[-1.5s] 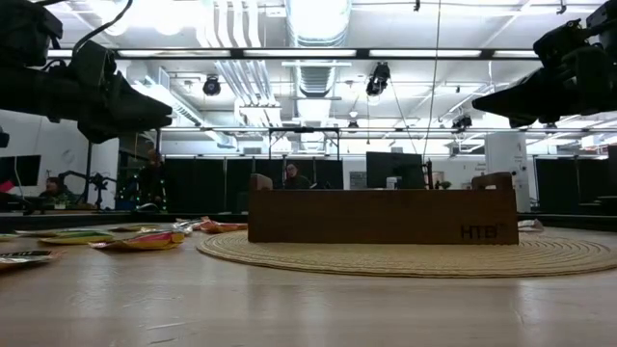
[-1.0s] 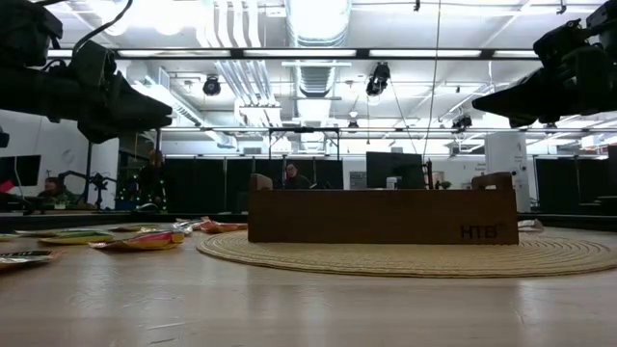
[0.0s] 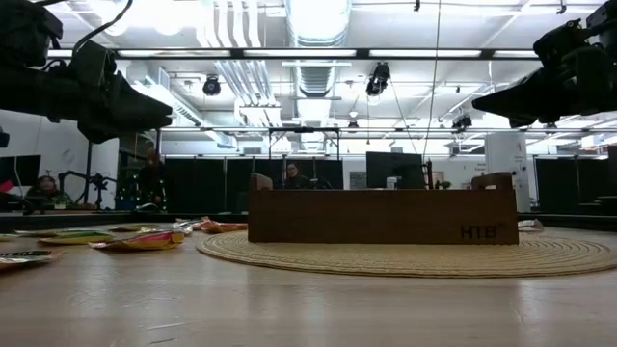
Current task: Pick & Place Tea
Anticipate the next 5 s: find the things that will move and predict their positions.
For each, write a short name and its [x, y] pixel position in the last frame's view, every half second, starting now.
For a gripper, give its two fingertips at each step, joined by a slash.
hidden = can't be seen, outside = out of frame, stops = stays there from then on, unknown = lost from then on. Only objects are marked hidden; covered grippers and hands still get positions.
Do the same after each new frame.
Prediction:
robot's left gripper: [163, 126]/[165, 118] [163, 126]/[165, 118] [163, 126]/[165, 118] [163, 125]/[165, 117] [165, 117]/[168, 103] [168, 95]/[169, 78] [166, 57]/[159, 35] [156, 24]/outside outside outside outside

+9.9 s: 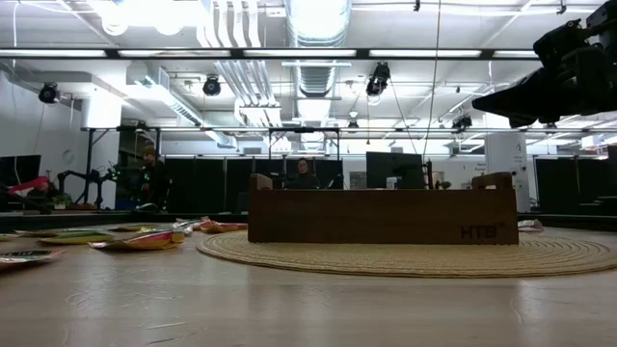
yellow tea packet: hidden hidden hidden hidden hidden hidden hidden hidden [312, 88] [312, 110] [312, 138]
robot's left gripper: outside outside outside outside outside outside outside [143, 139]/[143, 139] [298, 90]/[298, 90] [314, 108]/[314, 108] [311, 144]/[311, 144]

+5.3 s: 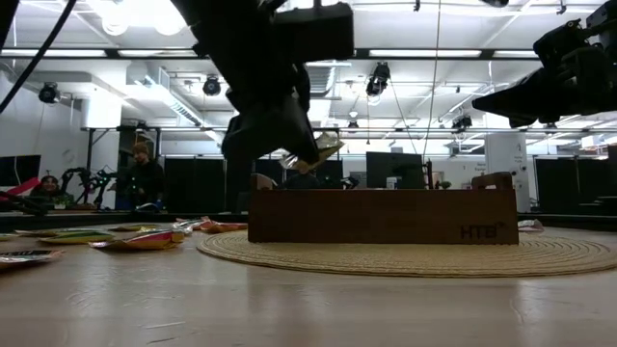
yellow tea packet: [311, 154] [302, 174] [302, 181] [303, 196] [302, 198] stops
robot's left gripper: [309, 153]/[309, 153] [297, 173]/[297, 173] [297, 171]/[297, 174] [299, 166]/[298, 176] [299, 154]/[299, 170] [281, 110]/[287, 122] [190, 107]/[207, 109] [101, 161]/[124, 164] outside outside outside

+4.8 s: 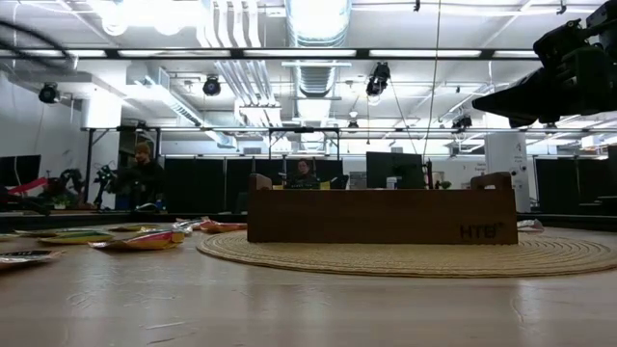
yellow tea packet: hidden hidden hidden [183, 93] [271, 112] [298, 132] [305, 153] [307, 177] [306, 177] [303, 197] [305, 200]
robot's left gripper: outside outside outside [237, 88]/[237, 88] [290, 119]/[290, 120] [314, 124]/[314, 125] [308, 150]/[309, 152] [309, 176]/[309, 178] [308, 176]/[308, 179] [306, 169]/[309, 184] [315, 151]/[320, 165]

